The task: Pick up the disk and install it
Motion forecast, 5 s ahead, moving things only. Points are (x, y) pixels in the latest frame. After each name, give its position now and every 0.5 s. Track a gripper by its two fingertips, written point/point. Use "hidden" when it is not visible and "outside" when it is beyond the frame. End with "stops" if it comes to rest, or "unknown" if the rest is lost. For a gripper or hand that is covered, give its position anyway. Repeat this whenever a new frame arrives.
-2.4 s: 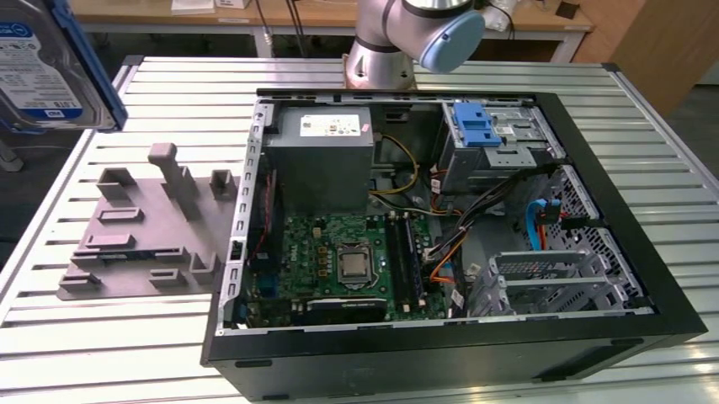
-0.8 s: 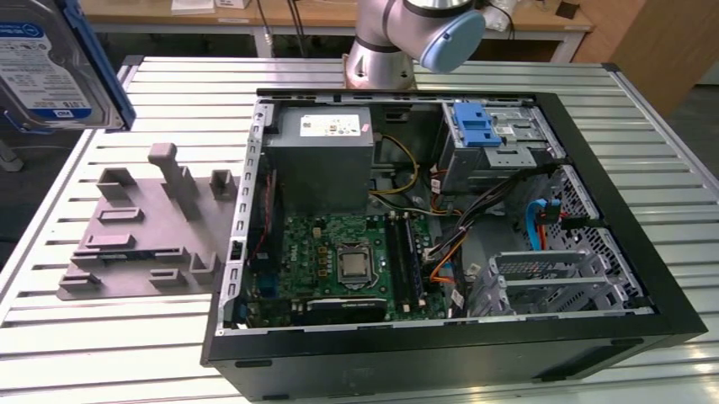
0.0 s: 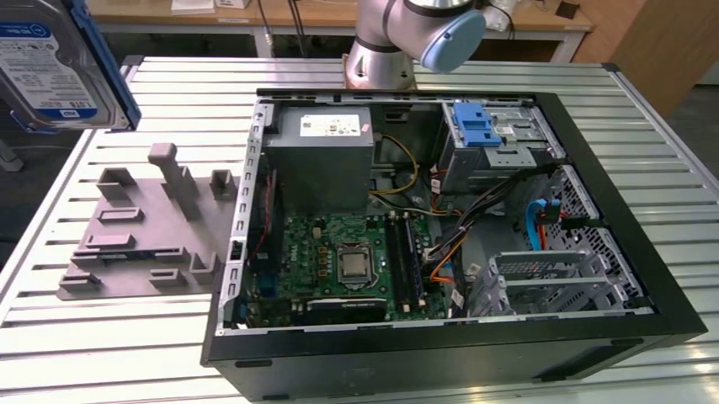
hard disk in blue caddy: (52, 59) (59, 61) (65, 63) (72, 64) (79, 66) (87, 66) (95, 66) (104, 66) (112, 66) (121, 66) (129, 66)
gripper: outside outside outside (4, 16)/outside (17, 16)/(0, 33) (29, 17)/(13, 33) (39, 17)/(24, 34) (49, 17)/(34, 34) (58, 18)/(44, 34) (67, 18)/(53, 34) (75, 18)/(62, 34)

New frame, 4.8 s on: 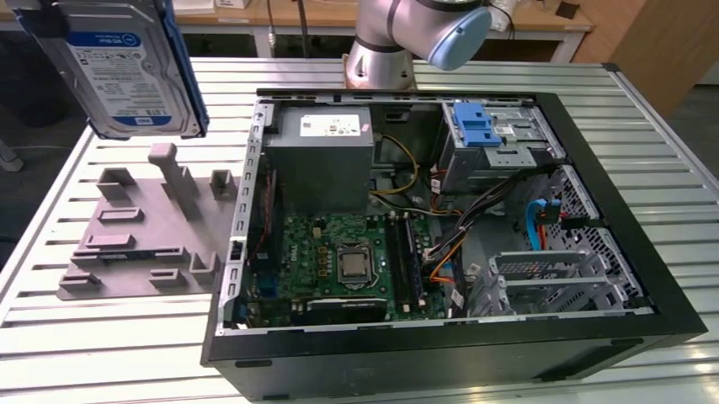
hard disk in blue caddy: (126, 66) (133, 66) (139, 66) (146, 66) (153, 66) (159, 66) (166, 66) (172, 66) (178, 66) (185, 66) (191, 66)
gripper: (72, 18)/(59, 34) (80, 18)/(67, 34) (88, 18)/(75, 35) (95, 18)/(83, 35) (102, 18)/(90, 35) (109, 19)/(98, 35) (116, 19)/(105, 35) (123, 19)/(113, 35) (130, 19)/(120, 35) (137, 19)/(128, 35) (144, 19)/(135, 35)

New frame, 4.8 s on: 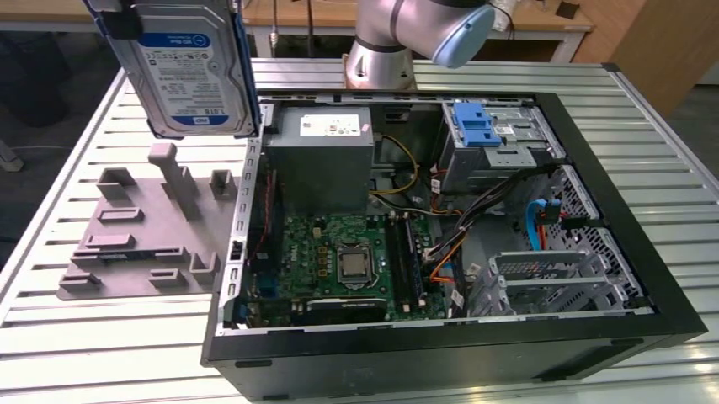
hard disk in blue caddy: (189, 66) (194, 66) (200, 66) (206, 66) (212, 67) (218, 67) (223, 67) (229, 67) (235, 67) (243, 67) (249, 69)
gripper: (141, 19)/(132, 35) (148, 19)/(139, 35) (154, 19)/(146, 35) (161, 19)/(153, 35) (167, 19)/(159, 36) (173, 20)/(165, 36) (179, 20)/(172, 36) (186, 20)/(179, 36) (193, 20)/(187, 36) (202, 20)/(196, 36) (209, 21)/(203, 37)

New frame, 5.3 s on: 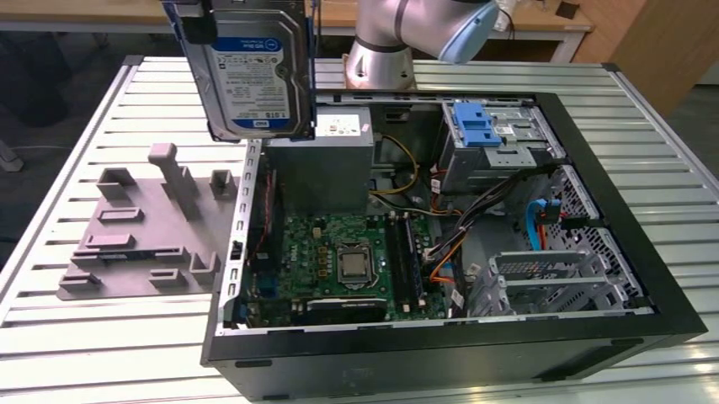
hard disk in blue caddy: (253, 71) (258, 74) (267, 76) (278, 77) (288, 79) (300, 80) (313, 81) (326, 83) (337, 84) (349, 86) (364, 88)
gripper: (211, 23)/(206, 39) (214, 26)/(209, 43) (223, 29)/(218, 45) (236, 30)/(232, 47) (249, 32)/(245, 49) (261, 33)/(259, 50) (274, 35)/(272, 52) (287, 36)/(286, 53) (300, 38)/(300, 55) (313, 39)/(313, 57) (325, 40)/(326, 58)

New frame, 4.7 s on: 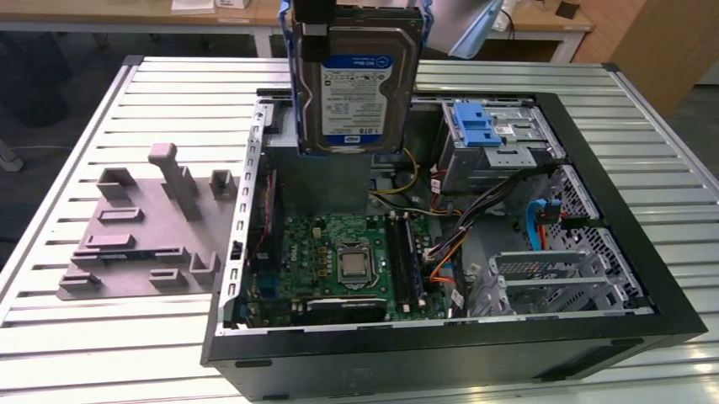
hard disk in blue caddy: (354, 86) (368, 88) (380, 89) (392, 90) (403, 91) (412, 92) (420, 92) (421, 92) (422, 93) (423, 97) (425, 107)
gripper: (318, 40)/(318, 57) (330, 41)/(331, 59) (343, 42)/(345, 60) (356, 44)/(359, 61) (370, 45)/(373, 63) (382, 46)/(386, 63) (384, 46)/(388, 63) (384, 46)/(388, 63) (385, 46)/(389, 63) (386, 47)/(390, 65) (388, 59)/(392, 78)

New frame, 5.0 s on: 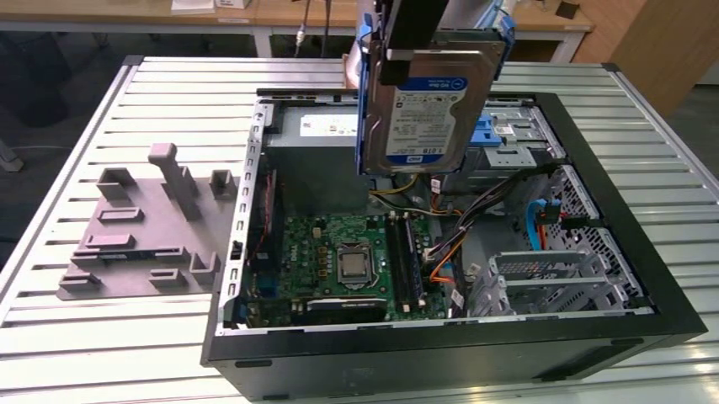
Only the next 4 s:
hard disk in blue caddy: (425, 107) (428, 111) (431, 116) (434, 124) (436, 131) (444, 137) (453, 143) (458, 149) (463, 155)
gripper: (388, 59)/(392, 78) (389, 65)/(393, 85) (396, 67)/(400, 87) (398, 74)/(403, 94) (400, 84)/(405, 105) (406, 91)/(411, 113) (417, 95)/(423, 117) (424, 99)/(431, 121) (426, 108)/(433, 131)

